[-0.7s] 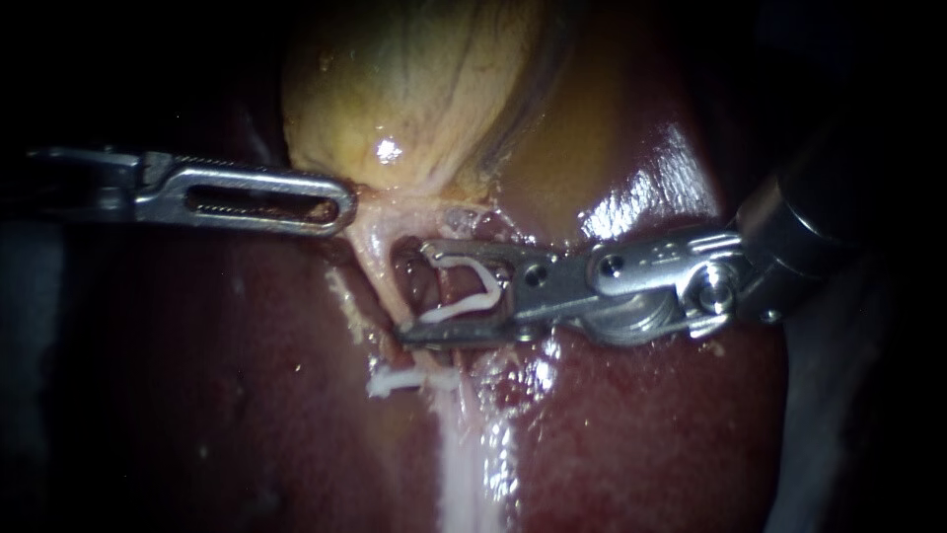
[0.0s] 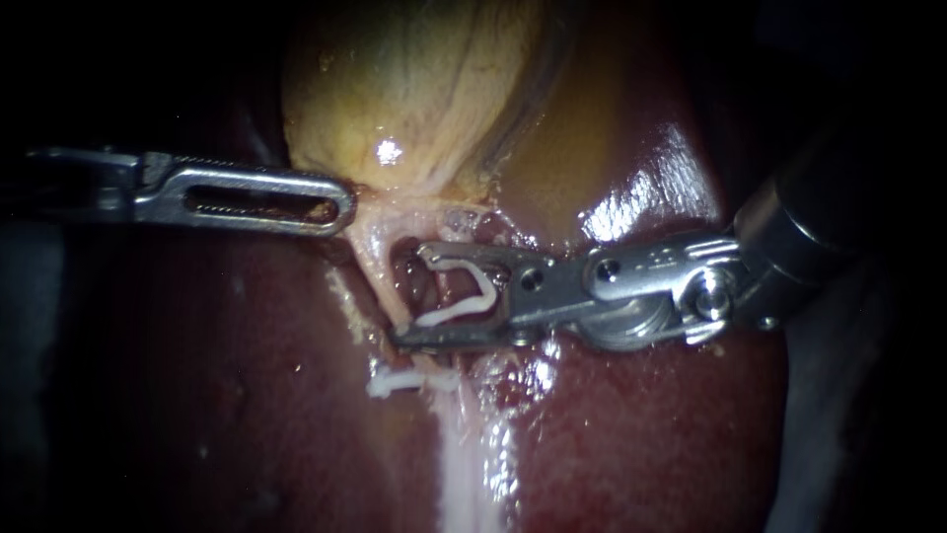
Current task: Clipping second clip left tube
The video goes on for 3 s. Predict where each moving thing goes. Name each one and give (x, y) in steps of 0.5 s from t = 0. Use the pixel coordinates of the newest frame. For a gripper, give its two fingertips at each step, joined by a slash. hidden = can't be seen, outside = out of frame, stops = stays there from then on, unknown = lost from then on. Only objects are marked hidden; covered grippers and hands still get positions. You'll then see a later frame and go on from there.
white surgical clip: (459, 292) (452, 306) (445, 320) (436, 339) (424, 361) (405, 378) (389, 391)
right gripper: (419, 252)/(394, 339) (413, 266)/(384, 353) (406, 280)/(374, 366) (396, 302)/(365, 386) (382, 328)/(358, 410) (360, 347)/(340, 429) (337, 381)/(329, 415)

